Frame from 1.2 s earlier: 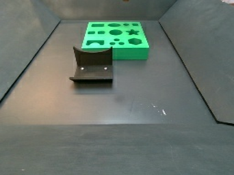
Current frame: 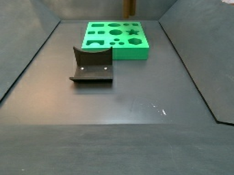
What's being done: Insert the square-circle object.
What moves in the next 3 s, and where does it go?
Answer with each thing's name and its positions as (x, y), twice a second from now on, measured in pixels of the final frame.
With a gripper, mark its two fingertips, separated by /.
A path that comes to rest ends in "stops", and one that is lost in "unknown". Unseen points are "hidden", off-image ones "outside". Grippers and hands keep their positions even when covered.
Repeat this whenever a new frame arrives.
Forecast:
brown two-pronged square-circle peg: (129, 8) (129, 9) (131, 10) (132, 11) stops
robot gripper: outside outside outside outside outside (131, 5)/(131, 4) (132, 10)/(132, 8)

